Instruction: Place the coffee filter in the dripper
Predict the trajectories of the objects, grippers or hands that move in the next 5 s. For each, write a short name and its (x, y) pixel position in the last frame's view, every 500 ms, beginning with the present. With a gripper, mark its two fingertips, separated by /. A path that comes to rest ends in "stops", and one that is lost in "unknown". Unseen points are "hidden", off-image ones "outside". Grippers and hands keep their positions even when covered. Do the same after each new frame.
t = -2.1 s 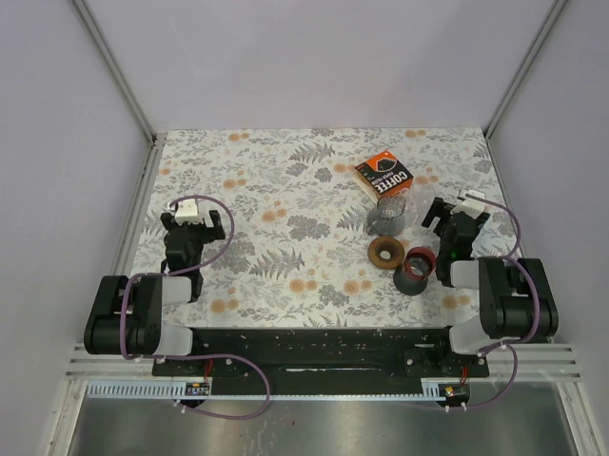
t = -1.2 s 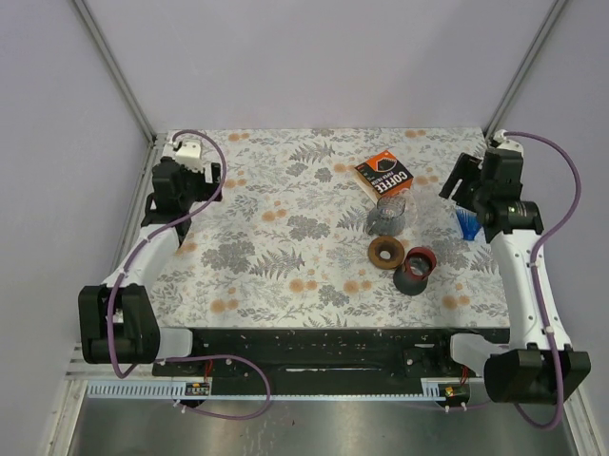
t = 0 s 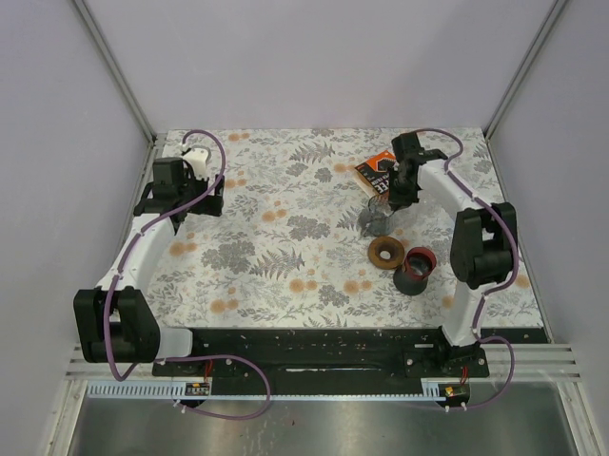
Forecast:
glass carafe: (376, 218) (331, 217) (293, 217) (295, 217) (296, 216) (295, 215) (292, 214) stops
wooden ring holder: (385, 253) (385, 253) (385, 253) (385, 253) (385, 253) (385, 253) (385, 254) (384, 255) (360, 250) (329, 235) (322, 232)
robot's left gripper: (191, 197)/(222, 203) (188, 198)/(219, 205) (193, 202)/(223, 210) (244, 213)/(267, 228) (266, 224)/(287, 241) (246, 207)/(269, 223) (235, 200)/(260, 217) (235, 203)/(260, 221) (237, 194)/(263, 210) (270, 194)/(291, 210) (293, 215)/(308, 224)
robot's right gripper: (393, 209)/(393, 209) (325, 205)/(325, 205) (302, 207)/(307, 205) (303, 206)/(320, 201) (369, 209)/(388, 209) (371, 240)/(388, 241) (362, 256)/(381, 256) (368, 258)/(375, 257) (348, 255)/(355, 248) (326, 260)/(326, 249) (320, 258)/(319, 247)

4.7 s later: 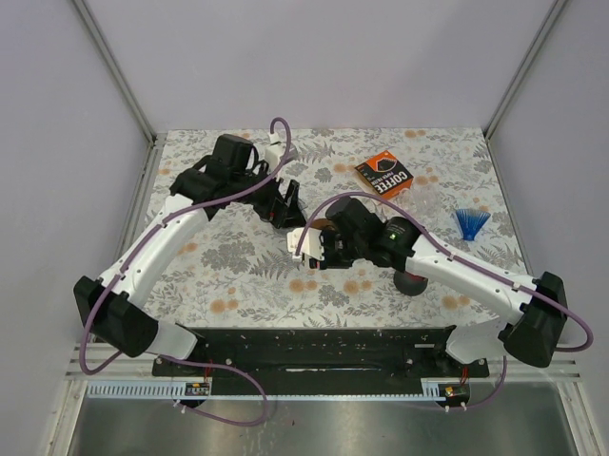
wooden ring holder: (324, 234) (321, 231) (313, 226) (305, 220) (296, 213) (291, 207) (294, 192) (292, 194) (290, 198) (287, 203) (286, 204)
robot's left gripper: (287, 207)/(306, 222) (301, 222)/(310, 226) (306, 228)/(307, 228) (283, 211)/(285, 211) (283, 207)/(285, 207) (283, 204)/(285, 204) (252, 186)/(271, 187) (225, 186)/(247, 188) (223, 189)/(245, 191) stops
robot's right gripper: (322, 260)/(321, 249) (319, 258)/(318, 247) (315, 251)/(315, 240) (315, 202)/(334, 189) (295, 206)/(313, 199) (301, 204)/(306, 202) (303, 189)/(310, 186) (300, 190)/(308, 186) (297, 202)/(304, 197) (286, 204)/(301, 193) (335, 168)/(352, 157)

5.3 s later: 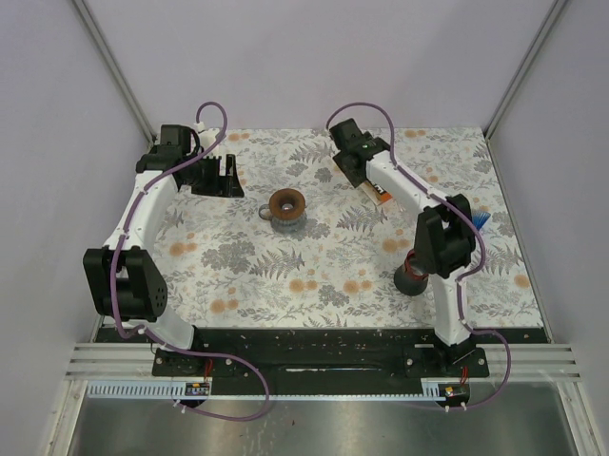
orange coffee filter box: (383, 177) (384, 176) (386, 174) (353, 173) (310, 178) (297, 195) stops
brown paper filter: hidden hidden hidden hidden (313, 175) (301, 191) stops
robot's left gripper: (221, 192)/(243, 194) (221, 192)/(243, 194) (222, 192)/(243, 193) (222, 183)/(244, 187) (250, 153)/(273, 173) (258, 162)/(281, 180) (272, 178)/(273, 178) stops
robot's right gripper: (364, 178)/(383, 164) (371, 188)/(383, 173) (383, 177)/(383, 177) (372, 150)/(372, 150) (327, 173)/(327, 173) (313, 188)/(313, 188) (312, 190)/(312, 190) (305, 178)/(314, 169) (285, 186)/(289, 182) (286, 187)/(293, 182) (290, 183)/(290, 183)

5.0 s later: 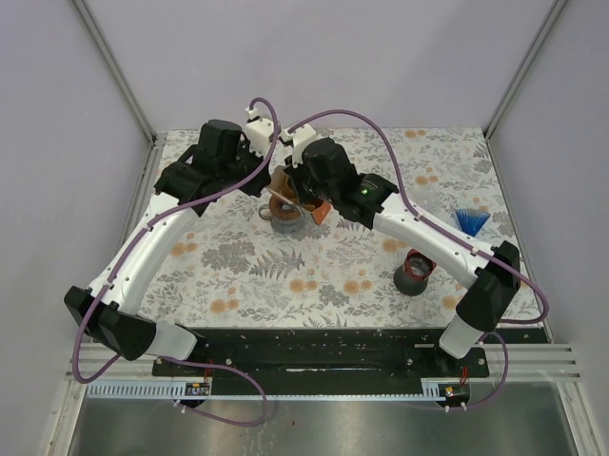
orange coffee filter box: (300, 197) (286, 187) (265, 172) (233, 175) (228, 194) stops
brown paper filter: (301, 194) (304, 183) (310, 167) (316, 169) (318, 188) (317, 198) hidden hidden hidden hidden (249, 156)
robot's left gripper: (270, 180)/(270, 180) (267, 179)/(267, 179) (239, 160)/(239, 160) (202, 170)/(202, 170) (202, 189)/(202, 189) (194, 191)/(213, 189) (193, 183)/(214, 181) (214, 179)/(236, 182) (251, 174)/(270, 197) (269, 185)/(269, 185) (232, 174)/(232, 174)
robot's right gripper: (290, 182)/(290, 182) (291, 170)/(291, 170) (311, 153)/(311, 153) (308, 159)/(308, 159) (304, 178)/(304, 178) (295, 187)/(295, 187) (293, 195)/(293, 195) (290, 184)/(290, 184) (286, 170)/(286, 170) (279, 180)/(279, 180) (289, 177)/(294, 164)

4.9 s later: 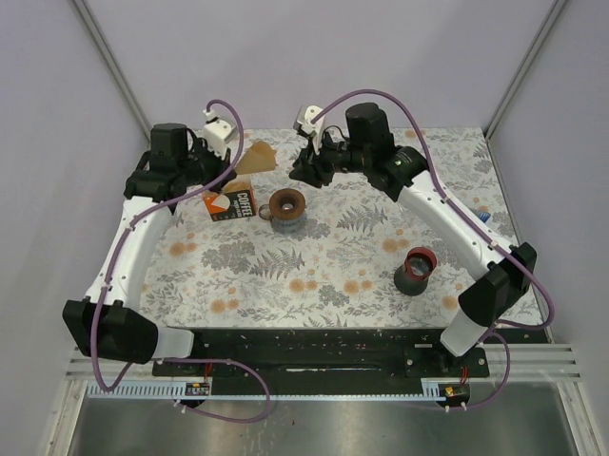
brown paper filter: (255, 159) (240, 164) (234, 173) (233, 178) stops
blue cone dripper: (471, 223) hidden hidden (471, 223) (471, 223) (471, 223) (469, 223) (459, 224) (460, 224) (460, 227) (458, 230)
robot's left gripper: (237, 174)/(237, 174) (215, 178)/(215, 178) (214, 185)/(214, 185) (213, 193)/(217, 196) (206, 185)/(222, 196) (202, 180)/(222, 192) stops
robot's right gripper: (289, 176)/(293, 166) (306, 171)/(318, 154) (344, 155)/(361, 143) (422, 143)/(451, 144) (474, 160)/(504, 175) (483, 188)/(506, 205) (479, 203)/(490, 212) (484, 210)/(484, 210) (467, 192)/(486, 205) (463, 208)/(481, 219) (460, 221)/(479, 232)

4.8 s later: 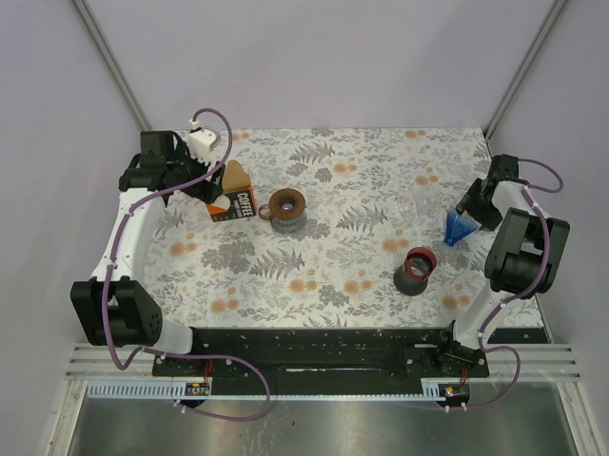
blue cone dripper: (459, 229) (456, 233) (455, 237) (452, 245) (458, 242) (433, 177) (332, 155) (285, 173) (279, 188) stops
robot's left gripper: (199, 178)/(222, 191) (199, 179)/(222, 193) (200, 181)/(222, 196) (200, 181)/(222, 196) (200, 181)/(223, 196) (202, 185)/(224, 199) (192, 185)/(217, 197) (181, 187)/(207, 198) (180, 190)/(206, 201) stops
robot's right gripper: (461, 216)/(480, 228) (464, 201)/(486, 214) (443, 213)/(460, 223) (443, 228)/(449, 232) (451, 228)/(452, 228) (450, 156)/(452, 156) (300, 152)/(301, 151) (269, 192)/(269, 190) (272, 203)/(272, 201) (274, 207)/(274, 206) (275, 210)/(275, 206)

